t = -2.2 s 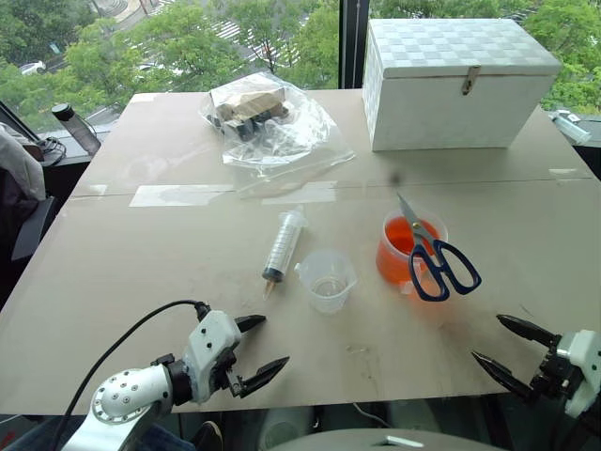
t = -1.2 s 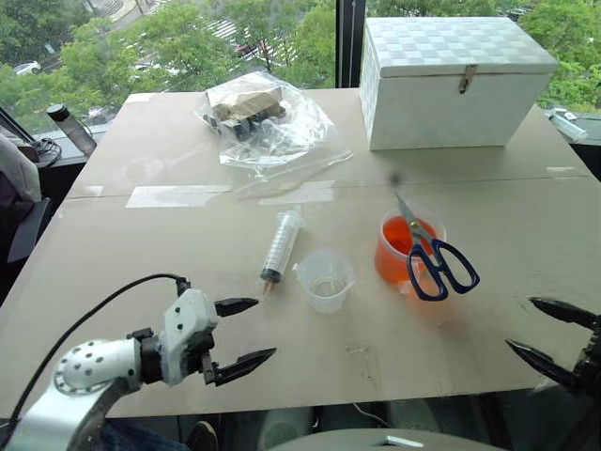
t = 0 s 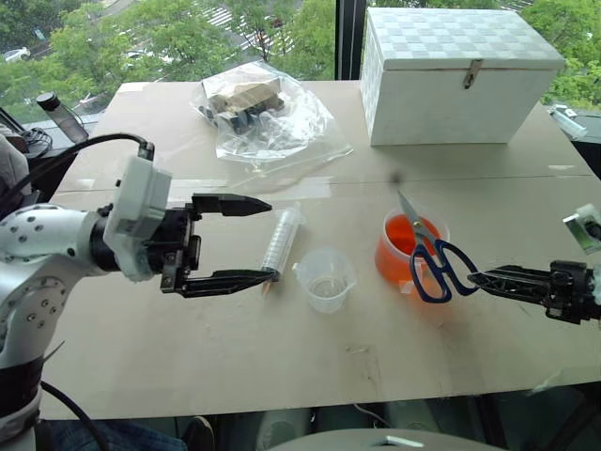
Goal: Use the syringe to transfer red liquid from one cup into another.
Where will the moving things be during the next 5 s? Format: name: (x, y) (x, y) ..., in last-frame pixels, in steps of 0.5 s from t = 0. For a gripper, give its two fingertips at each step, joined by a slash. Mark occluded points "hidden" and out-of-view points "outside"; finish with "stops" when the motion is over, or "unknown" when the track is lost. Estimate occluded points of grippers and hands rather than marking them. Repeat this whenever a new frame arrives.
blue-handled scissors: (435, 255) (436, 252) (472, 226) (522, 214) (519, 244) stops
large clear plastic syringe: (284, 247) (284, 247) (284, 247) (284, 247) (283, 247) (282, 245) (281, 244) (280, 242) (269, 202) (307, 119) (377, 84)
left gripper: (272, 208)/(275, 274) (277, 211)/(276, 281) (281, 199)/(282, 269) (283, 175)/(294, 239) (268, 162)/(295, 205) (271, 190)/(298, 218) (273, 218)/(301, 231) (275, 231)/(299, 237) (266, 198)/(291, 203) (303, 109)/(334, 118) (370, 74)/(403, 89)
right gripper: (472, 275)/(467, 277) (447, 275)/(443, 277) (465, 248)/(462, 250) (526, 221)/(522, 223) (551, 217)/(547, 223) (517, 200)/(514, 230) (483, 183)/(480, 236) (464, 177)/(459, 240) (461, 176)/(453, 236) (476, 118)/(460, 165) (455, 70)/(431, 96)

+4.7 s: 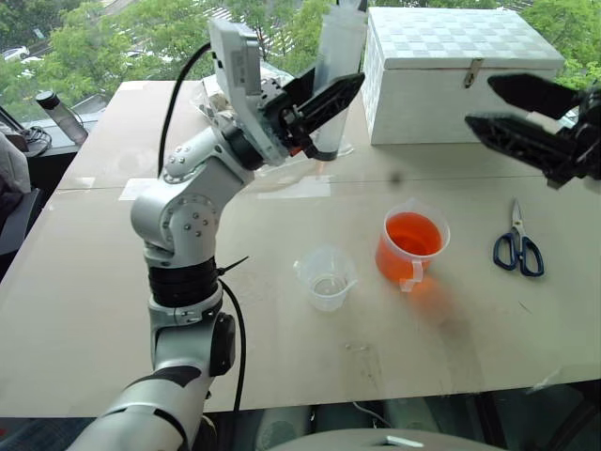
large clear plastic syringe: (336, 80) (396, 88) (410, 103) (411, 117) (413, 123) (422, 117) (432, 144) (434, 179) (437, 187) (438, 185) (439, 179)
left gripper: (331, 64)/(364, 75) (390, 79)/(422, 97) (409, 89)/(436, 110) (415, 107)/(439, 144) (421, 117)/(439, 145) (430, 115)/(448, 138) (437, 140)/(453, 166) (439, 172)/(452, 199) (441, 182)/(453, 210) (442, 182)/(454, 210) (442, 179)/(455, 205)
right gripper: (487, 79)/(465, 118) (438, 66)/(414, 84) (423, 64)/(398, 70) (414, 74)/(385, 90) (413, 78)/(383, 105) (448, 94)/(425, 131) (486, 88)/(462, 131) (474, 102)/(446, 140) (457, 123)/(441, 145) (451, 128)/(441, 142) (453, 119)/(444, 133)

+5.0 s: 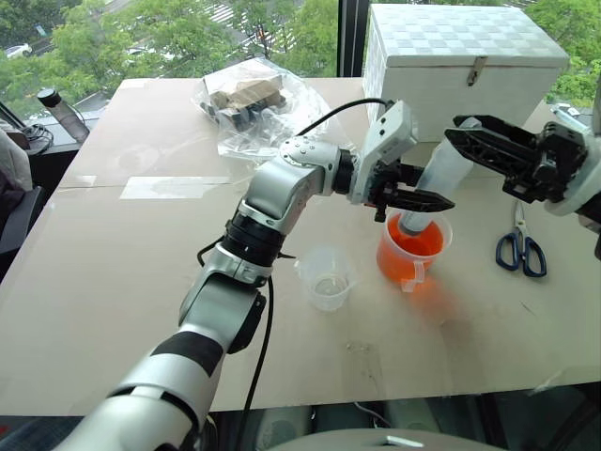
large clear plastic syringe: (439, 179) (439, 177) (439, 188) (453, 156) (460, 132) (453, 140) (436, 129) (372, 162) (352, 195) (353, 204) (352, 208)
left gripper: (442, 179)/(455, 205) (440, 180)/(453, 206) (438, 191)/(450, 216) (452, 162)/(466, 189) (459, 141)/(474, 171) (454, 148)/(468, 176) (437, 142)/(453, 168) (376, 172)/(391, 200) (357, 200)/(371, 226) (357, 208)/(371, 233) (358, 211)/(371, 238)
right gripper: (453, 119)/(444, 133) (455, 114)/(448, 126) (474, 96)/(463, 114) (512, 85)/(496, 100) (532, 116)/(514, 129) (513, 161)/(491, 186) (498, 167)/(473, 200) (493, 131)/(476, 166) (438, 104)/(430, 148) (376, 119)/(368, 160) (348, 137)/(347, 148)

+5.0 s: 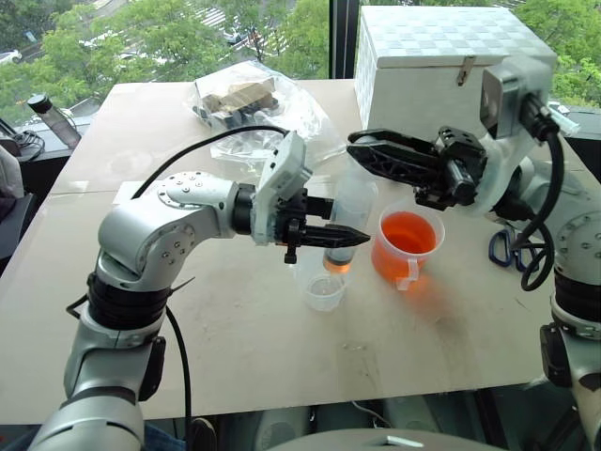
large clear plastic syringe: (352, 208) (351, 210) (349, 217) (347, 220) (344, 210) (304, 215) (257, 246) (266, 258) (282, 264) (286, 272) (290, 280)
left gripper: (358, 211)/(371, 238) (357, 211)/(369, 237) (357, 213)/(369, 238) (356, 213)/(369, 238) (352, 204)/(366, 229) (309, 207)/(326, 227) (256, 230)/(276, 246) (251, 260)/(271, 288) (257, 296)/(277, 336) (247, 299)/(274, 335) (237, 302)/(270, 335)
right gripper: (348, 137)/(347, 148) (347, 144)/(345, 154) (344, 158)/(342, 168) (349, 159)/(349, 169) (380, 115)/(388, 125) (432, 135)/(435, 146) (459, 207)/(450, 223) (480, 263)/(464, 292) (493, 299)/(474, 336) (495, 297)/(475, 332) (496, 294)/(476, 329)

